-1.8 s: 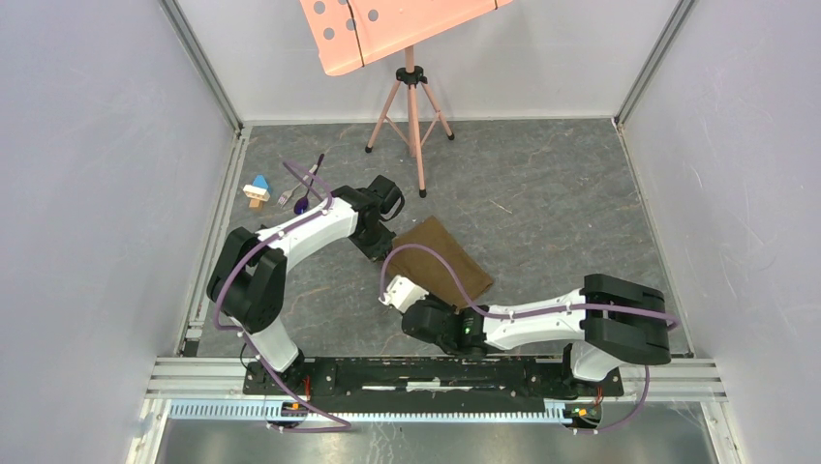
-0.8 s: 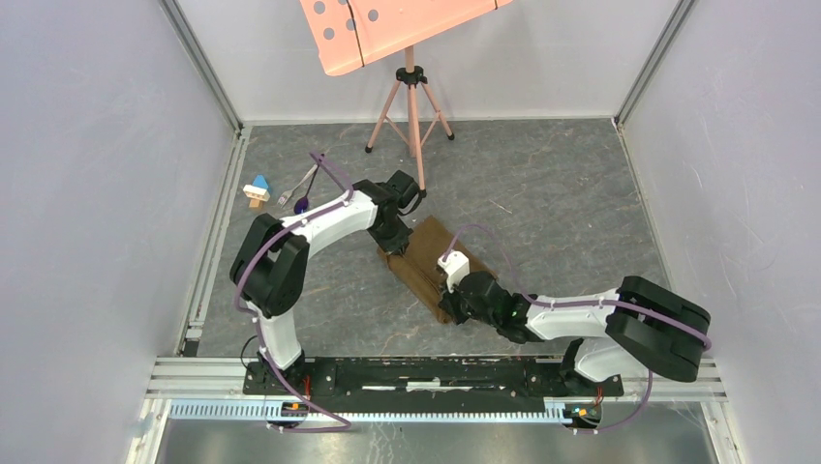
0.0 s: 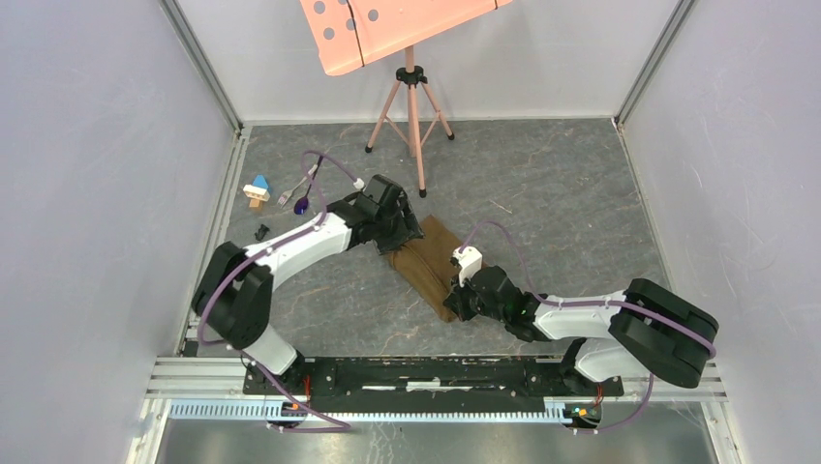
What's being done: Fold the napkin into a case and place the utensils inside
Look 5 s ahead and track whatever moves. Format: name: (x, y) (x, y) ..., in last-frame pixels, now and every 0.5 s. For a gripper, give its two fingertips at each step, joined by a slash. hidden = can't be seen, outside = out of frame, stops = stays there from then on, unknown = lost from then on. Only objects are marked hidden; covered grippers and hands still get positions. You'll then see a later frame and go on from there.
robot's left gripper: (401, 246)/(423, 235) (385, 253)/(387, 252) (394, 250)/(395, 250) (400, 242)/(402, 241) (399, 243)/(400, 242) (397, 240)/(406, 233) (398, 236)/(403, 232) (399, 243)/(403, 240) (399, 240)/(406, 235) (400, 235)/(406, 231) (406, 238)/(411, 235)
robot's right gripper: (445, 300)/(445, 300) (446, 299)/(446, 299) (444, 297)/(444, 297) (447, 293)/(447, 293) (450, 290)/(453, 288) (457, 285)/(457, 285) (460, 280)/(460, 280) (461, 281)/(461, 281) (461, 281)/(461, 281) (464, 285)/(464, 285) (465, 287)/(465, 286)

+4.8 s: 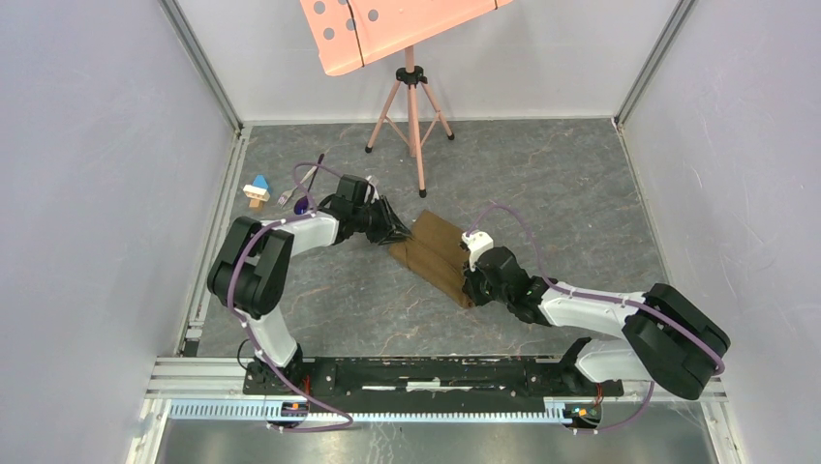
robot's left gripper: (406, 237)/(410, 234) (407, 242)/(410, 240) (406, 241)/(408, 239) (405, 240)/(407, 239) (405, 240)/(407, 239) (405, 235)/(413, 229) (405, 243)/(408, 240) (401, 249)/(403, 248) (397, 248)/(401, 245) (397, 251)/(405, 246) (381, 281)/(389, 275)
robot's right gripper: (465, 287)/(465, 287) (456, 281)/(470, 272) (403, 272)/(408, 267) (434, 293)/(439, 289) (460, 298)/(465, 294) (458, 284)/(463, 280) (464, 288)/(468, 285) (465, 284)/(470, 281) (462, 268)/(468, 265) (473, 272)/(477, 270) (449, 321)/(454, 318)

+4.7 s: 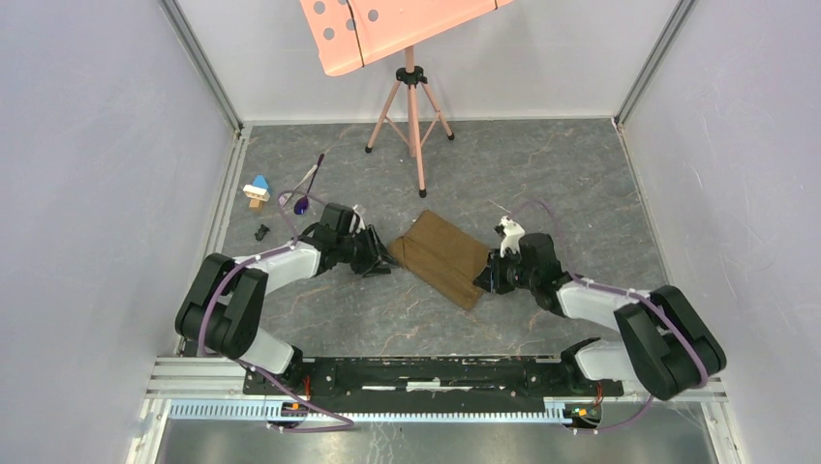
brown cloth napkin: (443, 258) (442, 280) stops
robot's left gripper: (391, 269)/(398, 265) (381, 282)/(390, 275) (402, 271)/(408, 267) (396, 265)/(405, 260) (411, 307)/(412, 307) (419, 319)/(420, 319) (423, 324)/(425, 323) (415, 322)/(426, 321) (412, 307)/(437, 307) (465, 310)/(491, 316) (461, 316)/(482, 323)
robot's right gripper: (473, 282)/(477, 281) (447, 294)/(454, 289) (455, 305)/(457, 304) (437, 286)/(445, 281) (401, 274)/(405, 272) (404, 273)/(408, 272) (403, 266)/(408, 265) (407, 263)/(416, 260) (467, 266)/(482, 263) (514, 259)/(542, 261) (516, 269)/(543, 272)

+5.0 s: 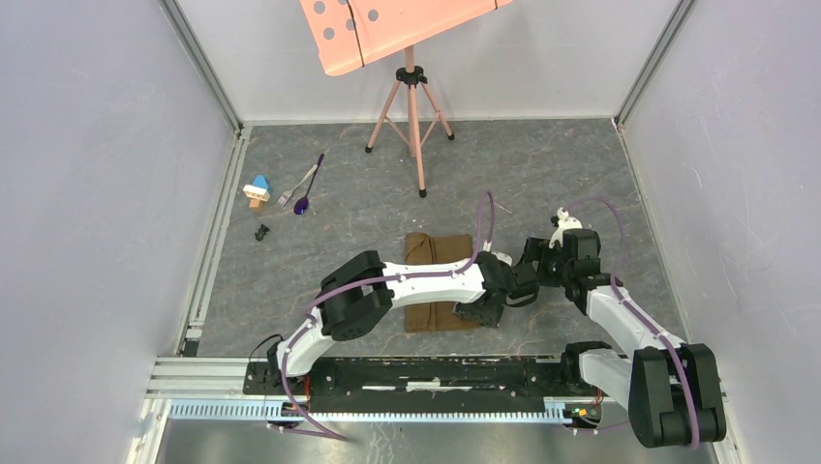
robot's left gripper: (461, 315)/(482, 322) (461, 321)/(461, 321) (462, 317)/(462, 317) (464, 318)/(464, 318) (463, 315)/(480, 318) (421, 263)/(427, 261) (425, 258)/(426, 258) (429, 255)/(429, 255) (428, 254)/(428, 254) (422, 258)/(427, 255) (413, 264)/(417, 261)
robot's right gripper: (515, 269)/(543, 272) (492, 268)/(516, 267) (464, 272)/(477, 276) (465, 275)/(471, 279) (467, 274)/(467, 274) (464, 262)/(464, 262) (460, 257)/(460, 257) (443, 250)/(443, 250) (429, 258)/(429, 258) (428, 270)/(428, 270) (422, 261)/(422, 261)

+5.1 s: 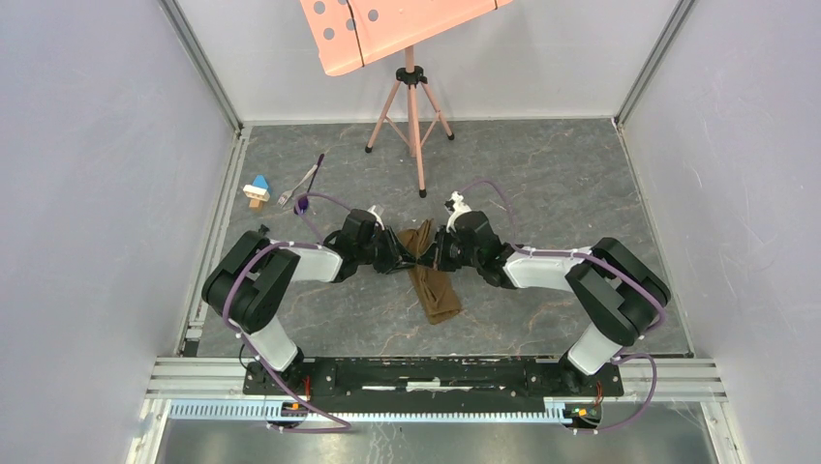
robot's left gripper: (414, 264)/(418, 261) (414, 264)/(417, 262) (407, 263)/(413, 260) (422, 232)/(423, 232) (428, 238)/(428, 238) (405, 244)/(405, 244) (396, 246)/(396, 246) (386, 236)/(402, 230) (384, 254)/(395, 248) (392, 246)/(393, 244) (398, 235)/(398, 235)
robot's right gripper: (419, 261)/(419, 261) (419, 268)/(419, 268) (418, 269)/(418, 269) (417, 268)/(417, 268) (417, 268)/(417, 268) (416, 269)/(416, 269) (409, 276)/(414, 274) stops

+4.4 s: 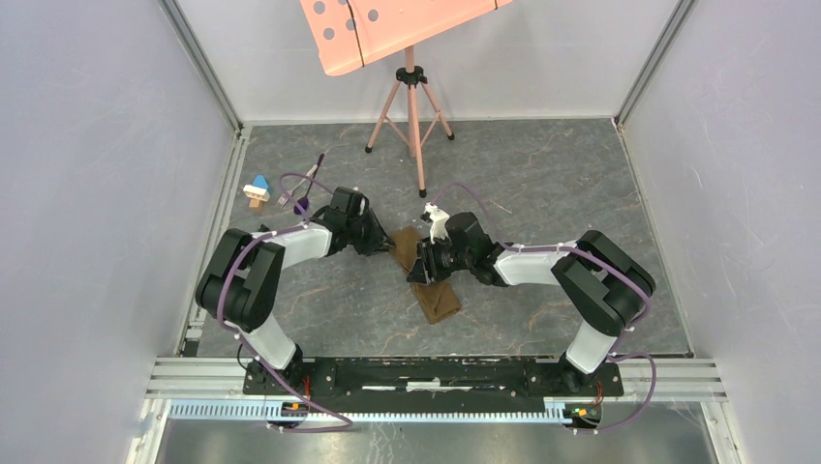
robot's left gripper: (391, 247)/(394, 245) (397, 235)/(397, 235) (399, 238)/(399, 238) (400, 239)/(400, 239) (401, 239)/(401, 239) (401, 238)/(401, 238) (401, 238)/(401, 238) (383, 241)/(399, 232) (326, 241)/(343, 224) (333, 253)/(350, 236) (335, 251)/(351, 235)
robot's right gripper: (408, 278)/(416, 274) (409, 278)/(417, 275) (408, 277)/(416, 273) (421, 296)/(424, 294) (424, 308)/(427, 307) (421, 298)/(423, 296) (429, 308)/(432, 306) (403, 255)/(417, 244) (387, 239)/(401, 231) (391, 241)/(400, 235) (395, 242)/(402, 237)

